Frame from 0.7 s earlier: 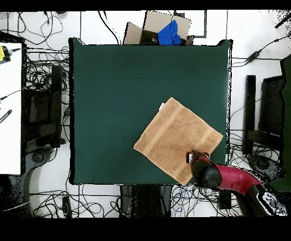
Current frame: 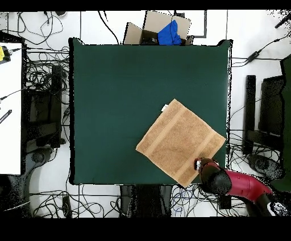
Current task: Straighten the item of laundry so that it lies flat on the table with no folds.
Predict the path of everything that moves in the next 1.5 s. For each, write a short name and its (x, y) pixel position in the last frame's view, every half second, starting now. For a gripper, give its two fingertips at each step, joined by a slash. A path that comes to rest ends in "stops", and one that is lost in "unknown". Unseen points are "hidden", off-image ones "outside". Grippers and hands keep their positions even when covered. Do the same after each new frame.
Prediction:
robot gripper: (197, 160)/(203, 158) (201, 163)/(210, 164) (202, 165)/(212, 166) (201, 165)/(211, 166)

